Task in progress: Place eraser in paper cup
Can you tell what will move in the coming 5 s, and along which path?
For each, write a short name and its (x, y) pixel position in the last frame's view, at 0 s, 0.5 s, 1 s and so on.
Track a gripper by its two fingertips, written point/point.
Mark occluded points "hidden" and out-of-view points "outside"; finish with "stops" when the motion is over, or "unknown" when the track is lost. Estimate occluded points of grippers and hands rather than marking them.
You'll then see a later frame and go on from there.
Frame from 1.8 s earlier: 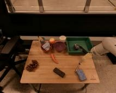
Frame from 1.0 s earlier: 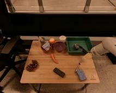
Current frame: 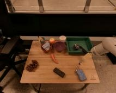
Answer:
robot's right gripper: (84, 59)/(91, 52) (84, 59)/(91, 52) (84, 59)/(91, 52) (77, 62)/(84, 55) (73, 66)/(79, 59) (73, 67)/(78, 60) (69, 72)/(75, 64) (65, 75)/(71, 67) (63, 77)/(69, 68) (62, 77)/(68, 68) (59, 79)/(66, 69)

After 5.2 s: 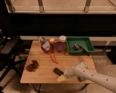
black eraser: (59, 73) (59, 73) (58, 74) (58, 72) (61, 63) (62, 59) (64, 52) (67, 42) (67, 38) (67, 37) (66, 32)
robot's right gripper: (59, 79)/(65, 70) (58, 79)/(62, 73) (60, 77)/(61, 75) (61, 74)/(61, 73) (64, 63)/(65, 62) (64, 61)/(65, 61) (66, 54)/(67, 53) (70, 44)/(71, 44) (70, 42)/(71, 42) (70, 41)/(71, 41) (68, 34)/(69, 34)

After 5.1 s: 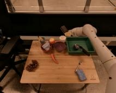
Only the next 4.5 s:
black eraser: (65, 31) (65, 30) (63, 29) (62, 31) (62, 33) (61, 33) (61, 35) (63, 36) (63, 36) (62, 36)
robot's right gripper: (68, 33)/(68, 33) (68, 33)/(68, 32) (66, 32)/(66, 32) (65, 34)/(66, 33) (65, 35)/(66, 34) (64, 35)/(65, 34) (64, 37)/(65, 36) (65, 38)/(66, 37) (63, 39)/(67, 36) (63, 39)/(68, 35)

